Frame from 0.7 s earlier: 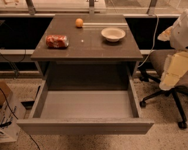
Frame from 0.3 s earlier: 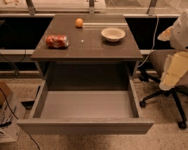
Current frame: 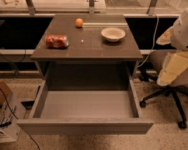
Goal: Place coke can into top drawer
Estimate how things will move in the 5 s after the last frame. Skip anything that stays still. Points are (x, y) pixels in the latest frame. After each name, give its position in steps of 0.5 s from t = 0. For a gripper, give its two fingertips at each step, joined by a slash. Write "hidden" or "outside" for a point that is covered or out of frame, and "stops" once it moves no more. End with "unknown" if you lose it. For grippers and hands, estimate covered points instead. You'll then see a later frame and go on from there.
robot gripper: (161, 83)/(158, 42) (153, 81)/(154, 35) (138, 75)/(141, 33) (119, 67)/(122, 32) (100, 58)/(103, 32) (94, 57)/(98, 30) (90, 59)/(93, 32) (84, 61)/(88, 36) (78, 60)/(82, 37) (73, 58)/(77, 36) (66, 55)/(70, 33)

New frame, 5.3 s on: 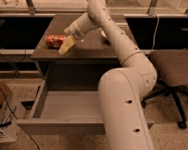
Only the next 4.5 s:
red coke can: (57, 41) (54, 42) (54, 41) (62, 39) (70, 42) (77, 53) (79, 76) (82, 94) (84, 100) (83, 101)
robot gripper: (61, 53)/(65, 31) (56, 51)/(58, 37) (57, 48)/(60, 37) (65, 46)/(67, 35) (74, 49)/(76, 38) (81, 61)/(83, 49) (83, 84)/(85, 72) (85, 102)/(87, 90) (86, 108)/(88, 97) (85, 109)/(88, 96)

